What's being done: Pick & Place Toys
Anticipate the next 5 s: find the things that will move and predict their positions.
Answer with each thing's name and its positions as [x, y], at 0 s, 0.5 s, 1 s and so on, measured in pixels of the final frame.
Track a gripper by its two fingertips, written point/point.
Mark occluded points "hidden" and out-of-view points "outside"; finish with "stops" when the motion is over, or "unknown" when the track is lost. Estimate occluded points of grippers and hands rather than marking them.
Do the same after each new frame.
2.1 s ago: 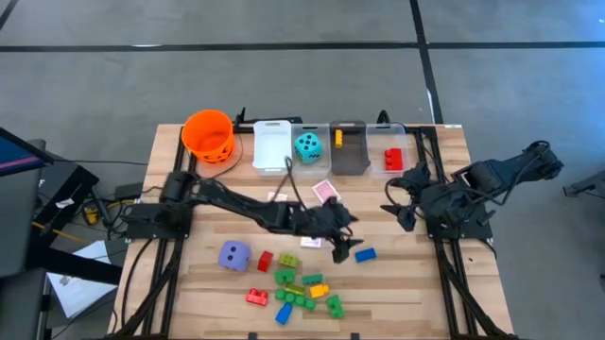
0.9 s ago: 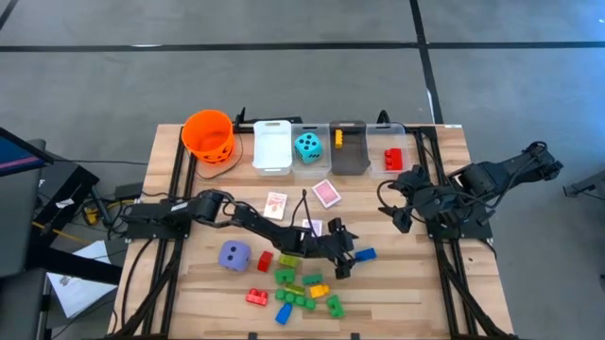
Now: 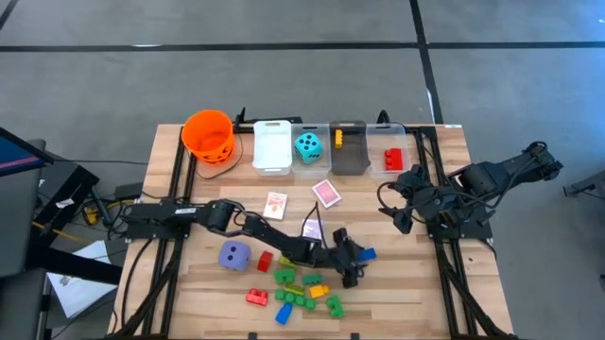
blue toy brick: [365, 255] [366, 242] [337, 209] [334, 194] [335, 195] [335, 199] [335, 202] [351, 175] [368, 149] [361, 139] [355, 152]
robot's left gripper: [362, 249]/[366, 263] [366, 246]/[369, 254] [334, 206]/[337, 212] [332, 194]/[334, 197] [333, 202]/[334, 205] [333, 200]/[334, 203] [333, 200]/[334, 203] [331, 178]/[336, 185] [313, 157]/[320, 163] [314, 159]/[321, 164] [316, 173]/[321, 180]
robot's right gripper: [379, 209]/[388, 187] [375, 210]/[382, 187] [367, 208]/[368, 179] [352, 220]/[351, 190] [341, 212]/[342, 181] [337, 217]/[336, 191] [335, 210]/[335, 197] [337, 209]/[337, 202] [369, 154]/[373, 150] [362, 141]/[366, 137] [352, 155]/[362, 146]

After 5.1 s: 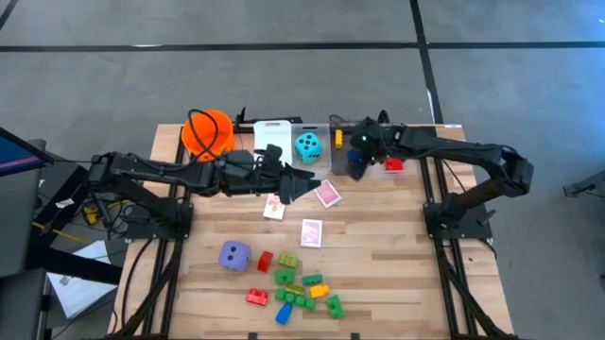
dark green toy brick: [312, 279] [312, 279] [312, 279] [312, 279] [312, 279] [313, 279] [315, 279] [320, 281] [325, 283] stops
yellow toy brick: [320, 291] [320, 291] [320, 291] [320, 291] [319, 291] [318, 293] [316, 295] [308, 300] [299, 306] [293, 310] [293, 310]
long green toy brick: [295, 299] [295, 299] [295, 299] [295, 299] [295, 300] [295, 301] [295, 304] [289, 309] [283, 315] [279, 319] [279, 319]
blue toy brick: [284, 314] [284, 314] [284, 314] [284, 314] [284, 314] [283, 315] [282, 317] [277, 323] [272, 328] [268, 332] [268, 332]
green arch brick: [335, 306] [335, 306] [335, 306] [335, 306] [335, 306] [335, 307] [336, 308] [337, 313] [339, 317] stops
robot's left gripper: [315, 174]/[321, 182] [312, 199]/[317, 211] [297, 231]/[303, 247] [310, 253]/[314, 272] [308, 264]/[309, 284] [305, 269]/[305, 289] [308, 276]/[310, 282] [320, 267]/[320, 267] [320, 243]/[320, 246] [318, 236]/[321, 248] [322, 229]/[325, 240]
robot's right gripper: [346, 167]/[355, 155] [336, 210]/[337, 192] [337, 220]/[340, 203] [340, 224]/[345, 208] [347, 233]/[350, 216] stops

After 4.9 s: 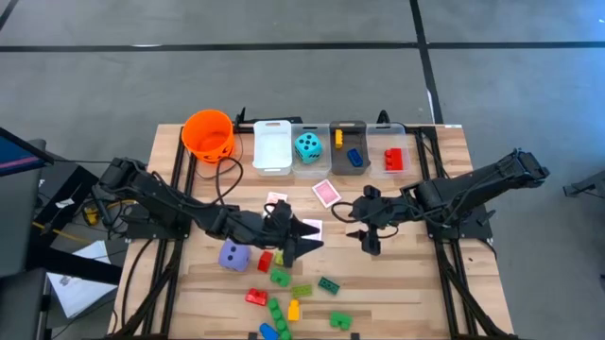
dark green toy brick: [328, 285] [328, 285] [328, 285] [328, 285] [328, 285] [328, 285] [328, 285] [328, 285] [328, 285] [336, 284] [357, 238]
robot's left gripper: [320, 231]/[324, 243] [321, 220]/[325, 230] [322, 220]/[326, 229] [322, 237]/[323, 249] [321, 239]/[323, 250] [322, 230]/[325, 240] [322, 231]/[325, 240] [322, 231]/[325, 239] [322, 231]/[325, 240] [322, 231]/[325, 239] [327, 206]/[328, 212]
robot's right gripper: [347, 235]/[349, 217] [346, 236]/[350, 219] [350, 256]/[352, 237] [340, 270]/[348, 255] [331, 294]/[339, 279] [339, 304]/[347, 288] [335, 299]/[343, 282] [327, 295]/[335, 279] [324, 294]/[330, 280] [334, 294]/[336, 286] [352, 237]/[358, 230]

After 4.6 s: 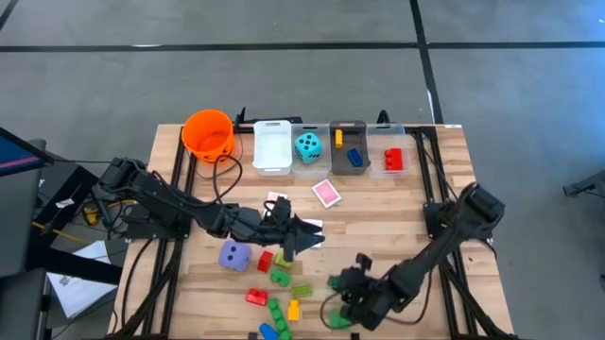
dark green toy brick: [337, 283] [362, 227] [369, 190] [356, 148] [347, 143] [343, 147] stops
robot's left gripper: [323, 227]/[326, 235] [325, 198]/[326, 206] [307, 168]/[309, 179] [301, 144]/[306, 151] [302, 146]/[307, 152] [302, 147]/[307, 153] [304, 154]/[309, 162] [307, 181]/[310, 191] stops
robot's right gripper: [335, 288]/[338, 279] [357, 226]/[363, 219] [367, 168]/[375, 163] [349, 129]/[356, 124] [346, 147]/[356, 139] [330, 151]/[339, 139] [313, 186]/[324, 176] [316, 204]/[329, 195] [322, 210]/[336, 204] [335, 221]/[347, 213] [335, 230]/[344, 222]

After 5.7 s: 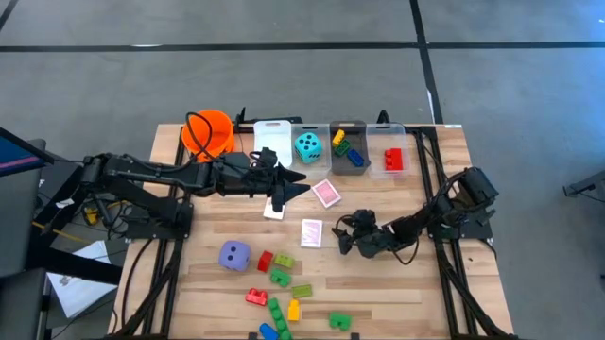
robot's right gripper: [333, 227]/[343, 219] [332, 229]/[344, 214] [330, 216]/[345, 202] [329, 212]/[345, 198] [322, 208]/[337, 194] [317, 207]/[332, 192] [313, 211]/[329, 195] [308, 205]/[327, 192] [311, 211]/[330, 202] [317, 220]/[331, 213] [339, 218]/[353, 207]

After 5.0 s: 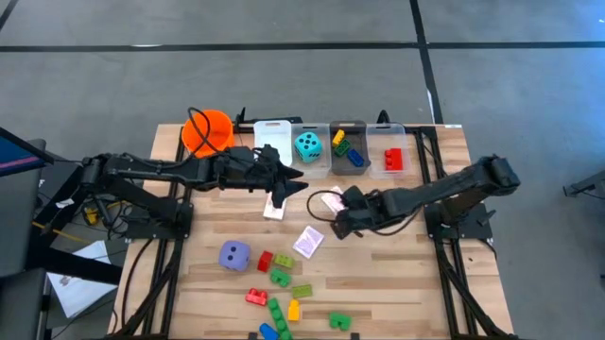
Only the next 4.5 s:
red-backed card deck: [336, 200] [336, 196] [337, 191] [332, 189] [331, 188] [328, 186] [325, 187] [312, 182] [291, 174] [266, 157]
robot's left gripper: [304, 174]/[308, 183] [304, 177]/[309, 177] [307, 188]/[313, 186] [312, 188]/[317, 186] [316, 188]/[319, 186] [314, 188]/[318, 186] [315, 183]/[317, 183] [316, 183]/[317, 183] [301, 178]/[303, 179] [263, 146]/[266, 148]
robot's right gripper: [339, 218]/[353, 207] [348, 212]/[354, 193] [341, 204]/[346, 183] [336, 202]/[341, 182] [335, 203]/[340, 183] [332, 203]/[337, 183] [332, 206]/[337, 186] [329, 202]/[338, 178] stops

